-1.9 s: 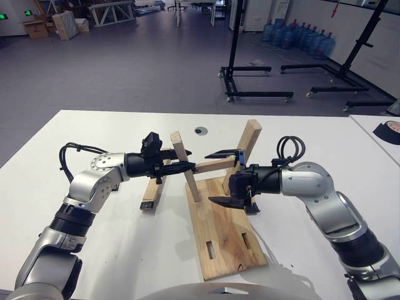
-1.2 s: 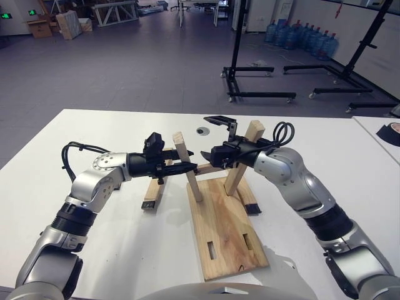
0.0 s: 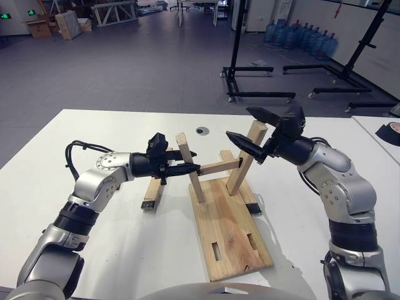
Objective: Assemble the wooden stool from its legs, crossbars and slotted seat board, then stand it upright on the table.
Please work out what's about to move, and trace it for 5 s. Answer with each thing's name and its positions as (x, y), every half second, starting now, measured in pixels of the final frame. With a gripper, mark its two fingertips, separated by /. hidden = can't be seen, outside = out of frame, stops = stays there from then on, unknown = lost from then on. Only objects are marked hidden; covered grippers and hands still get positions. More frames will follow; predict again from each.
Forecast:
slotted wooden seat board: (229, 226) (229, 226) (228, 226) (226, 226) (226, 226) (226, 226) (186, 223) (192, 219) (197, 218) stops
wooden leg 1: (191, 169) (191, 169) (189, 169) (188, 169) (188, 169) (188, 168) (173, 154) stops
wooden leg 2: (246, 159) (246, 158) (244, 158) (242, 159) (242, 159) (241, 159) (224, 164) (227, 158) stops
wooden crossbar 1: (219, 166) (219, 166) (217, 166) (216, 167) (216, 167) (216, 167) (198, 163) (199, 160) stops
left gripper: (197, 154)/(201, 167) (198, 154)/(201, 167) (196, 154)/(199, 167) (194, 156)/(198, 167) (194, 154)/(198, 166) (194, 153)/(199, 165) (183, 161)/(194, 175) (178, 163)/(192, 179) (146, 167)/(163, 177) (106, 173)/(128, 174) (102, 181)/(121, 181)
right gripper: (226, 132)/(246, 108) (226, 129)/(244, 110) (216, 140)/(237, 115) (215, 142)/(236, 116) (215, 142)/(237, 116) (214, 141)/(237, 116) (194, 175)/(211, 147) (205, 184)/(217, 161) (220, 179)/(237, 162) (233, 175)/(258, 163) (231, 177)/(257, 167)

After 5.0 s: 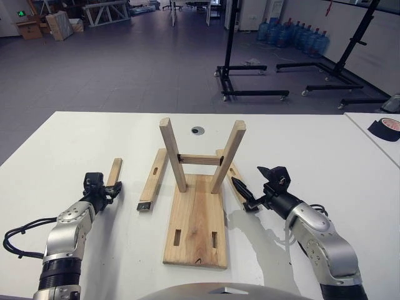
wooden crossbar 2: (114, 174) (115, 173) (143, 110) (191, 151) (216, 165) (235, 172) (254, 179) (254, 161) (247, 158) stops
left gripper: (102, 181)/(121, 181) (105, 184)/(116, 183) (127, 124)/(141, 130) (172, 155)/(180, 166) (176, 158)/(184, 170) (168, 154)/(180, 167) (161, 150)/(176, 164) (153, 142)/(170, 153) (138, 135)/(157, 143) (130, 132)/(149, 139) (131, 134)/(150, 141)
right gripper: (231, 177)/(257, 167) (229, 176)/(249, 169) (222, 175)/(234, 169) (215, 150)/(221, 151) (226, 149)/(232, 151) (242, 154)/(248, 157) (257, 160)/(264, 162) (252, 146)/(260, 147) (243, 144)/(252, 144) stops

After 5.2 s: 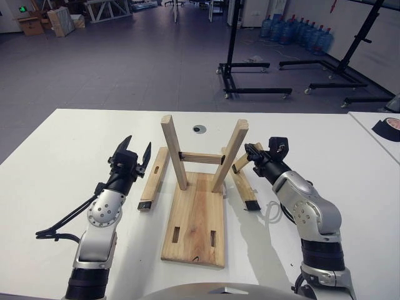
wooden crossbar 2: (248, 159) (249, 157) (249, 159) (254, 162) (262, 167) stops
wooden leg 3: (240, 179) (240, 179) (242, 179) (250, 182) (261, 187) stops
left gripper: (132, 135)/(151, 142) (130, 135)/(149, 141) (130, 137)/(149, 144) (129, 141)/(148, 147) (129, 146)/(148, 151) (127, 143)/(146, 149) (126, 142)/(145, 147) (126, 141)/(145, 146) (126, 139)/(145, 145) (114, 144)/(132, 142) (114, 143)/(135, 142)
right gripper: (244, 145)/(252, 144) (246, 143)/(254, 143) (246, 146)/(254, 145) (248, 151)/(256, 149) (252, 157)/(260, 154) (249, 161)/(257, 157) (248, 154)/(258, 151) (249, 141)/(260, 139) (249, 127)/(263, 126) (286, 113)/(303, 114) (279, 143)/(296, 141)

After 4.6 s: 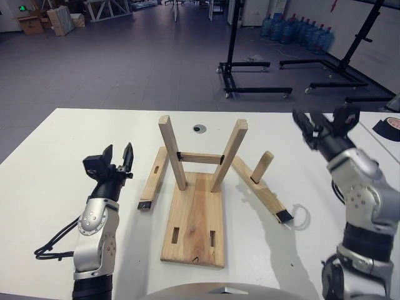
wooden crossbar 2: (262, 167) (261, 167) (260, 167) (281, 129) (307, 81) (291, 63) (243, 108) (226, 131) (221, 139) (192, 133) (197, 176)
wooden leg 3: (259, 187) (258, 187) (258, 187) (265, 149) (275, 102) (238, 93) (196, 145) (185, 168) (183, 174) (154, 160) (154, 185)
left gripper: (112, 144)/(130, 142) (115, 142)/(137, 142) (118, 140)/(143, 142) (126, 136)/(149, 138) (135, 131)/(155, 132) (161, 136)/(169, 145) (178, 141)/(181, 155) (183, 141)/(185, 154) (183, 142)/(184, 151) (157, 132)/(160, 142) (168, 162)/(169, 180)
right gripper: (293, 111)/(311, 111) (276, 151)/(293, 148) (259, 191)/(275, 185) (263, 165)/(279, 161) (272, 122)/(288, 122) (247, 127)/(260, 119) (220, 178)/(228, 161) (212, 197)/(218, 177) (209, 203)/(215, 182) (229, 204)/(232, 184) (210, 219)/(217, 196)

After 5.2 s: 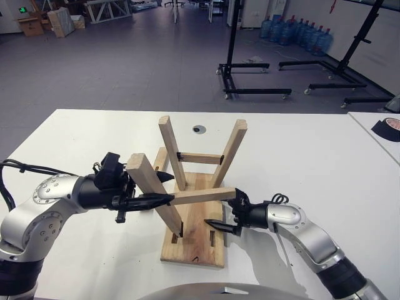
slotted wooden seat board: (196, 217) (196, 217) (197, 217) (198, 217) (197, 219) (197, 215) (199, 205) (201, 195) (202, 193) stops
wooden leg 1: (173, 154) (172, 155) (174, 155) (174, 156) (166, 159) (166, 156) (171, 148) (176, 140) (177, 138) stops
wooden leg 2: (228, 156) (227, 156) (229, 157) (228, 156) (221, 156) (219, 152) (222, 145) (224, 139) stops
wooden crossbar 1: (200, 158) (199, 159) (201, 159) (200, 159) (194, 160) (192, 157) (196, 149) (200, 142) (201, 140) stops
wooden crossbar 2: (201, 196) (201, 215) (204, 222) (204, 230) (202, 236) (203, 229) (204, 214) (205, 200) (206, 194) stops
wooden leg 3: (157, 197) (162, 210) (163, 215) (159, 226) (156, 239) (158, 233) (162, 216) (167, 198) (168, 191) (169, 188) (170, 188)
left gripper: (174, 177)/(175, 197) (181, 195)/(179, 216) (183, 203)/(181, 227) (183, 217)/(181, 243) (171, 225)/(171, 259) (165, 223)/(168, 257) (167, 215)/(175, 246) (170, 208)/(182, 234) (150, 176)/(166, 199) (136, 143)/(156, 165) (169, 132)/(186, 160)
right gripper: (204, 221)/(212, 196) (204, 220)/(211, 196) (204, 218)/(210, 193) (203, 216)/(209, 192) (201, 217)/(208, 191) (207, 222)/(213, 197) (217, 232)/(223, 206) (228, 241)/(234, 216) (217, 223)/(226, 201) (204, 202)/(216, 184) (201, 200)/(212, 181)

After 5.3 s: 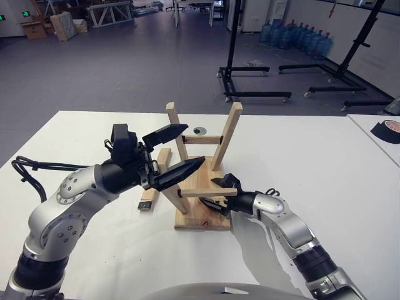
wooden leg 4: (154, 179) (154, 179) (154, 179) (153, 178) (151, 176) (158, 170) (166, 163) (173, 162) (178, 170) (182, 172) (187, 167)
left gripper: (188, 126)/(205, 157) (155, 118)/(174, 134) (132, 125)/(151, 129) (144, 177)/(157, 189) (143, 179)/(155, 185) (150, 172)/(158, 179) (156, 164)/(162, 173) (162, 165)/(166, 172) (166, 174)/(170, 178) (169, 175)/(172, 179) (166, 165)/(168, 168)
right gripper: (199, 198)/(210, 180) (197, 198)/(209, 180) (195, 197)/(208, 179) (194, 195)/(208, 178) (195, 194)/(208, 177) (204, 179)/(214, 165) (213, 164)/(221, 152) (211, 151)/(217, 145) (197, 145)/(202, 145) (192, 147)/(198, 148) (198, 142)/(204, 144)

